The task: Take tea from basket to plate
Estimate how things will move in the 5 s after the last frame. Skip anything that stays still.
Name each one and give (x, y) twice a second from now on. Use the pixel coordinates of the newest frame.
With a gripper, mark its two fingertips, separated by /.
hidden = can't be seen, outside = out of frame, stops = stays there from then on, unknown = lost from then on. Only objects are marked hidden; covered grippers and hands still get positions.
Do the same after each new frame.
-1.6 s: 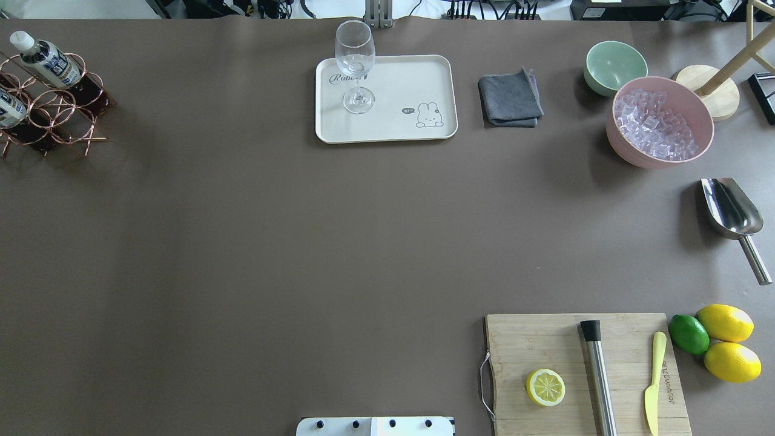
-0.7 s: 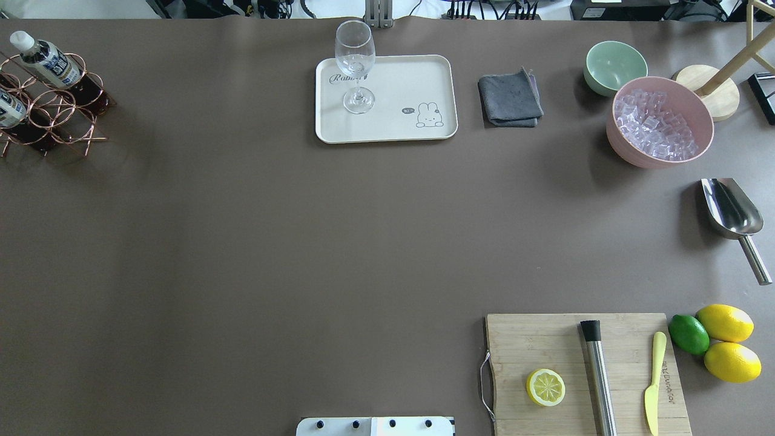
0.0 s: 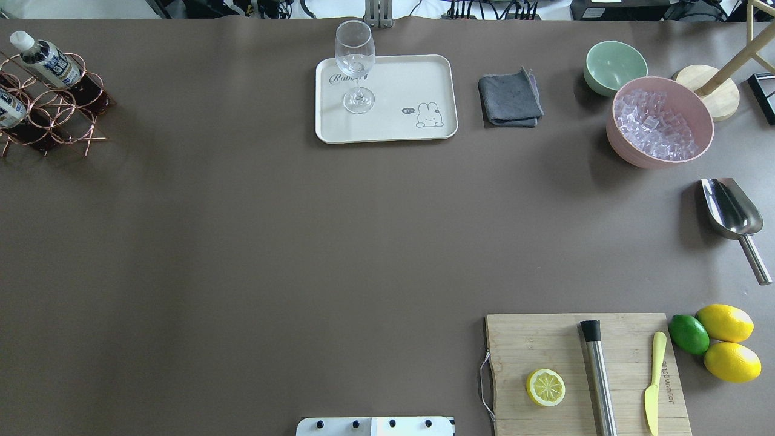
robot's right gripper: outside outside outside outside outside outside outside outside outside outside (737, 131)/outside

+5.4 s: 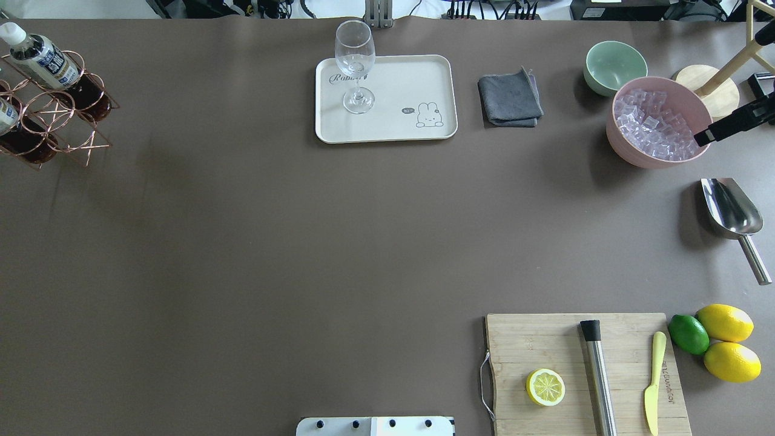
copper wire basket: (34, 107) (65, 118) (133, 145) (204, 173) (268, 225) (316, 233) (344, 240) (359, 221) (359, 223) stops
tea bottle with white cap: (58, 73) (95, 85) (173, 110) (254, 137) (321, 188) (365, 194) (390, 203) (403, 183) (406, 188) stops
tea bottle with white cap: (10, 122) (33, 129) (111, 157) (195, 188) (265, 241) (316, 249) (344, 256) (359, 237) (358, 239) stops
tea bottle with white cap: (0, 88) (14, 76) (81, 103) (153, 134) (217, 194) (271, 211) (293, 217) (305, 195) stops
robot's left gripper: outside outside (14, 39)/(10, 54) (129, 92)/(127, 107) (225, 144)/(225, 160) (283, 174)/(284, 189) (322, 167)/(324, 182) (338, 166)/(340, 181) stops
robot's right gripper: (699, 142)/(734, 126) (674, 146)/(703, 123) (650, 145)/(674, 116) (608, 160)/(628, 128) (590, 158)/(610, 121) (523, 167)/(546, 125) (445, 166)/(472, 123) (408, 183)/(439, 139) (397, 193)/(429, 150) (404, 180)/(437, 139) (389, 171)/(422, 133)

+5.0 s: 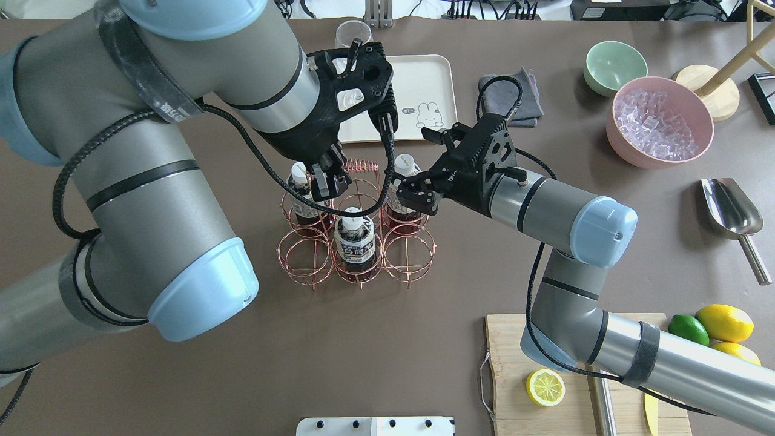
copper wire basket: (356, 228) (356, 228) (358, 229) (357, 230) (361, 226) (367, 220) (362, 208) (344, 187) (277, 138) (168, 100) (85, 81)
tea bottle with white cap: (406, 193) (406, 193) (407, 191) (403, 183) (408, 150) (416, 109) (448, 69) (442, 34) (428, 45) (431, 61) (426, 67)
tea bottle with white cap: (355, 243) (355, 243) (359, 244) (357, 246) (360, 243) (366, 238) (360, 226) (343, 202) (275, 153) (165, 110) (70, 84)
tea bottle with white cap: (305, 199) (305, 199) (305, 203) (304, 203) (308, 202) (313, 199) (308, 188) (288, 167) (217, 119) (105, 74) (29, 45)
robot's left gripper: (339, 168)/(342, 183) (340, 168)/(342, 183) (340, 168)/(342, 183) (339, 168)/(341, 183) (338, 167)/(340, 182) (335, 165)/(338, 180) (324, 144)/(326, 159) (299, 109)/(302, 124) (204, 40)/(208, 55) outside outside
robot's right gripper: (388, 171)/(421, 133) (384, 171)/(415, 137) (389, 162)/(401, 149) (383, 154)/(396, 141) (373, 125)/(389, 111) (391, 60)/(408, 47) (441, 11)/outside outside outside (423, 19)/(437, 12) (414, 24)/(438, 12)

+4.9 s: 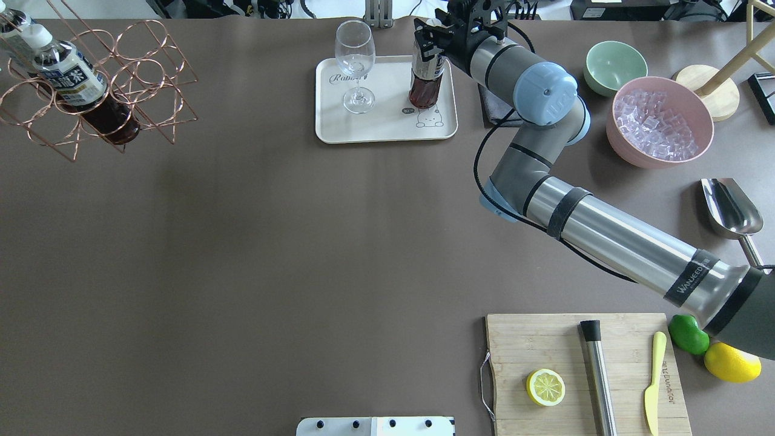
copper wire basket: (94, 82) (48, 77) (36, 88) (29, 99) (30, 104) stops
tea bottle with white cap: (82, 85) (22, 83) (13, 97) (9, 110) (9, 114) (14, 117) stops
robot's right gripper: (416, 23)/(437, 14) (404, 26)/(444, 7) outside outside (644, 35)/(697, 38) (706, 124)/(761, 130) outside outside outside outside outside

